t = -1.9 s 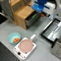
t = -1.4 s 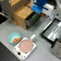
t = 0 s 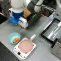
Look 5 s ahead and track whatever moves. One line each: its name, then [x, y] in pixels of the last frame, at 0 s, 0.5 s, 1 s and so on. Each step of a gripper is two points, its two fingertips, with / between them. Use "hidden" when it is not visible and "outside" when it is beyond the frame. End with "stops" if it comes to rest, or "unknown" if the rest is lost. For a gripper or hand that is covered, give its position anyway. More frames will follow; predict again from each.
gripper: [17, 23]/[22, 28] [12, 27]/[18, 31] [7, 34]/[13, 39] [8, 34]/[14, 39] [11, 35]/[17, 39] [12, 35]/[18, 40] [12, 34]/[17, 39] [12, 35]/[18, 39] [13, 36]/[19, 40] [13, 36]/[19, 40] [14, 36]/[19, 39]

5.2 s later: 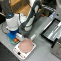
orange toy carrot: [16, 40] [16, 40] [15, 39] [15, 38] [16, 37] [18, 39] [21, 41] [23, 43] [25, 46] [25, 46] [25, 45]
gripper: [15, 37]/[19, 40] [16, 39]/[18, 40] [16, 39]/[18, 40] [15, 35]/[17, 36] [16, 34]/[18, 36] [19, 37]/[21, 38] [21, 38]/[24, 40] [23, 40]/[25, 42] [25, 43]/[27, 45] [24, 43]/[27, 45] [22, 41]/[28, 46]

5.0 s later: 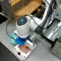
gripper: [22, 41]/[28, 46] [21, 40]/[28, 45] [19, 36]/[26, 40] [15, 32]/[21, 36] [10, 30]/[17, 33] [8, 32]/[14, 34] [8, 33]/[14, 36] [8, 34]/[14, 37] [9, 35]/[14, 37] [9, 35]/[14, 38] [12, 36]/[14, 37]

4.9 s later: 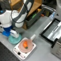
teal bowl: [15, 38] [16, 38] [16, 37] [17, 36] [17, 35] [21, 35] [27, 34] [35, 31] [43, 28] [52, 24] [57, 20]
gripper: [11, 35]/[14, 37] [13, 37]/[14, 37] [13, 37]/[14, 37] [13, 35]/[13, 36] [14, 33]/[14, 33] [17, 33]/[17, 33] [23, 32]/[23, 32] [29, 29]/[29, 29] [39, 25]/[39, 25] [47, 20]/[47, 20] [51, 18]/[51, 18]

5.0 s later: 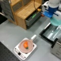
teal bowl: [57, 20] [58, 20] [59, 24] [60, 29] [60, 30] [59, 30] stops
gripper: [51, 18]/[51, 18] [52, 17]/[52, 17] [53, 20]/[53, 20] [55, 25]/[55, 25] [55, 26]/[55, 26] [52, 24]/[58, 27] [52, 23]/[59, 27] [47, 21]/[55, 25] [40, 21]/[47, 25] [32, 27]/[38, 32] [27, 30]/[33, 35]

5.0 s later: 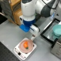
orange toy carrot: [26, 45] [26, 45] [26, 45] [26, 45] [26, 45] [26, 45] [26, 45] [26, 45] [26, 45] [27, 45] [27, 45]
pink pan with white handle: [27, 45] [27, 45] [27, 45] [27, 45] [27, 45] [27, 45] [27, 45] [27, 45] [26, 45] [25, 45] [24, 44]
gripper: [27, 30]/[33, 35] [25, 36]/[32, 41] [20, 39]/[29, 42] [19, 42]/[28, 44] [21, 45]/[29, 46] [21, 45]/[29, 47] [21, 45]/[30, 47] [22, 44]/[30, 46] [23, 43]/[32, 44] [25, 44]/[30, 45] [25, 44]/[29, 45]

